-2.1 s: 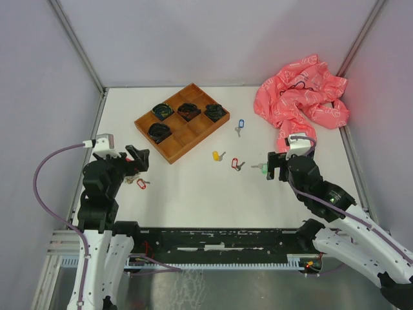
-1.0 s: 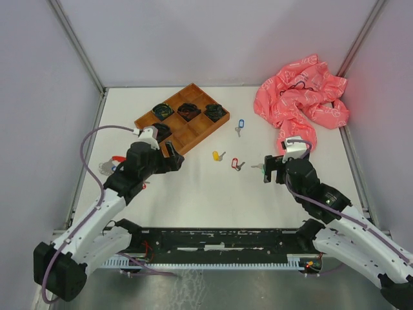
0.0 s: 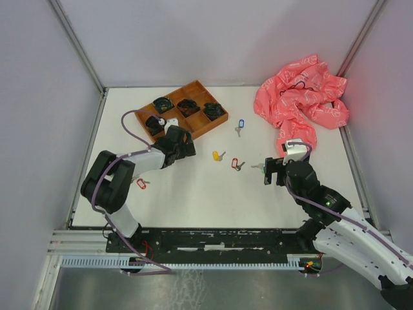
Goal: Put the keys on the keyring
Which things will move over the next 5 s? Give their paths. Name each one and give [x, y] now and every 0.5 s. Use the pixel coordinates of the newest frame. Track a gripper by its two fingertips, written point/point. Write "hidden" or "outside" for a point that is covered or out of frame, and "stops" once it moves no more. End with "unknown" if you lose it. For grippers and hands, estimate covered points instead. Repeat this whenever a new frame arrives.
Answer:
wooden compartment tray: [181, 115] [179, 107] stops
red-handled keyring with tagged keys: [121, 169] [121, 169] [121, 169] [121, 169] [121, 169] [127, 169] [156, 173] [185, 177] [189, 178] [181, 175] [169, 175]
robot's left gripper: [173, 153]/[191, 149] [161, 139]/[178, 133] [159, 136]/[176, 129] [137, 150]/[154, 140] [120, 168]/[134, 154] [125, 164]/[134, 155] [153, 162]/[161, 157] [194, 171]/[203, 169] [187, 176]/[201, 174] [174, 174]/[186, 171] [160, 165]/[174, 161]
robot's right gripper: [264, 167]/[287, 163] [263, 168]/[286, 164] [261, 169]/[283, 164] [257, 171]/[279, 165] [256, 172]/[277, 166] [256, 172]/[278, 166] [256, 172]/[277, 166] [254, 174]/[275, 168] [252, 176]/[272, 169] [249, 176]/[270, 168] [247, 177]/[267, 169]

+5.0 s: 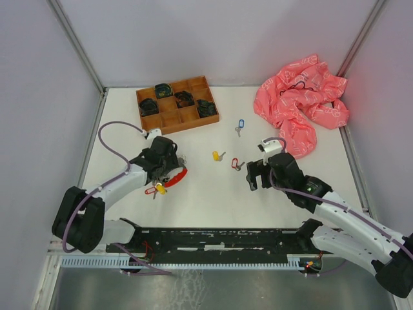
red-handled keyring with tagged keys: [168, 175] [168, 175] [174, 178] [179, 180] [182, 181] [196, 187] stops
robot's left gripper: [160, 165]/[174, 161] [166, 159]/[180, 155] [200, 168]/[210, 168] [193, 180]/[207, 180] [184, 182]/[196, 180] [207, 192]/[215, 193] [191, 193]/[202, 194] [179, 187]/[189, 186] [182, 188]/[189, 187] [191, 186]/[196, 185] [191, 185]/[199, 183]
robot's right gripper: [247, 177]/[267, 169] [246, 178]/[266, 170] [246, 179]/[265, 170] [244, 181]/[263, 172] [243, 180]/[261, 171] [242, 180]/[261, 171] [230, 183]/[247, 173] [214, 189]/[225, 181] [200, 192]/[209, 186] [200, 194]/[204, 192] [202, 182]/[208, 179]

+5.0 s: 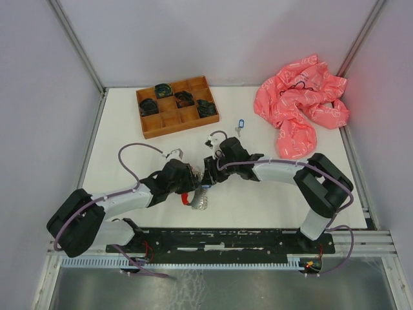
robot's left gripper: [192, 185]/[199, 183] [189, 189]/[197, 188] [197, 187]/[201, 188] [197, 188]/[200, 188] [197, 188]/[200, 188] [197, 188]/[199, 188] [191, 186]/[196, 186] [190, 192]/[194, 192] [191, 194]/[194, 194] stops
robot's right gripper: [202, 183]/[208, 180] [206, 185]/[214, 180] [207, 186]/[213, 182] [203, 189]/[208, 184] [202, 190]/[204, 187] [202, 191]/[205, 187] [202, 190]/[209, 182] [203, 188]/[210, 180] [203, 188]/[210, 179] [210, 172]/[218, 167] [200, 183]/[208, 176]

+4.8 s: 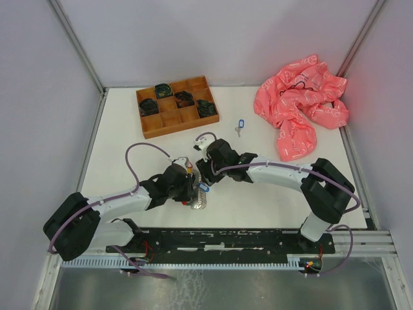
red-handled keyring with tagged keys: [196, 188] [196, 188] [198, 185] [198, 185] [198, 185] [198, 185] [198, 185] [198, 186] [203, 185] [205, 185] [208, 182]
robot's left gripper: [192, 195]/[195, 195] [192, 195]/[195, 195] [192, 195]/[195, 195] [192, 195]/[195, 195] [192, 195]/[195, 195] [192, 195]/[195, 195] [192, 195]/[195, 195] [192, 190]/[194, 190] [196, 178]/[199, 179] [195, 176]/[197, 178] [197, 179]/[200, 181]
robot's right gripper: [203, 179]/[210, 173] [198, 186]/[207, 178] [211, 171]/[217, 168] [209, 174]/[215, 170] [201, 186]/[206, 182] [200, 186]/[203, 183] [203, 184]/[203, 184] [203, 182]/[203, 182] [201, 176]/[201, 176] [206, 172]/[206, 172] [204, 178]/[204, 178]

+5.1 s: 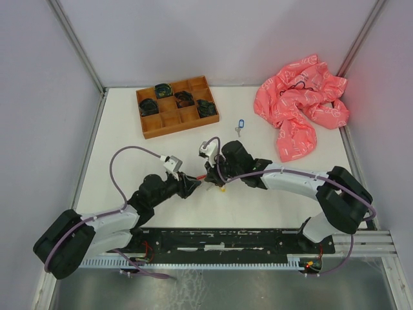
red-handled keyring with tagged keys: [210, 181] [210, 181] [209, 185] [210, 188] [212, 192] [214, 194] [215, 194] stops
robot's left gripper: [197, 179]/[200, 181] [200, 179]/[203, 182] [207, 183]/[209, 186] [208, 181]/[212, 186] [204, 186]/[207, 188] [205, 188]/[208, 189] [206, 188]/[209, 189] [206, 187]/[208, 188] [203, 188]/[205, 189] [203, 183]/[206, 184] [207, 184]/[210, 185]
robot's right gripper: [205, 179]/[205, 179] [207, 181]/[207, 181] [212, 182]/[212, 182] [214, 183]/[214, 183] [222, 193]/[222, 193] [227, 199]/[230, 195] [226, 199]/[229, 197] [227, 194]/[227, 194] [222, 188]/[222, 188] [226, 189]/[226, 188] [224, 191]/[228, 187]

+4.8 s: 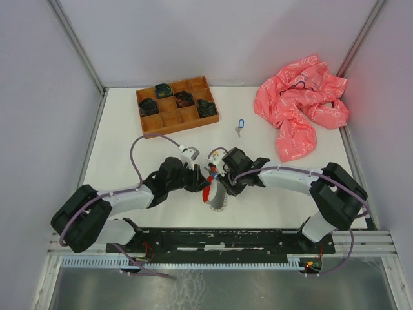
red-handled keyring with tagged keys: [216, 191] [217, 191] [217, 191] [217, 191] [217, 191] [217, 191] [214, 188] [210, 184] [207, 183] stops
robot's right gripper: [228, 193]/[230, 190] [221, 189]/[225, 183] [222, 191]/[226, 185] [222, 190]/[224, 188] [224, 190]/[224, 189] [224, 189]/[224, 189] [222, 186]/[222, 186] [217, 179]/[217, 179] [210, 177]/[210, 177] stops

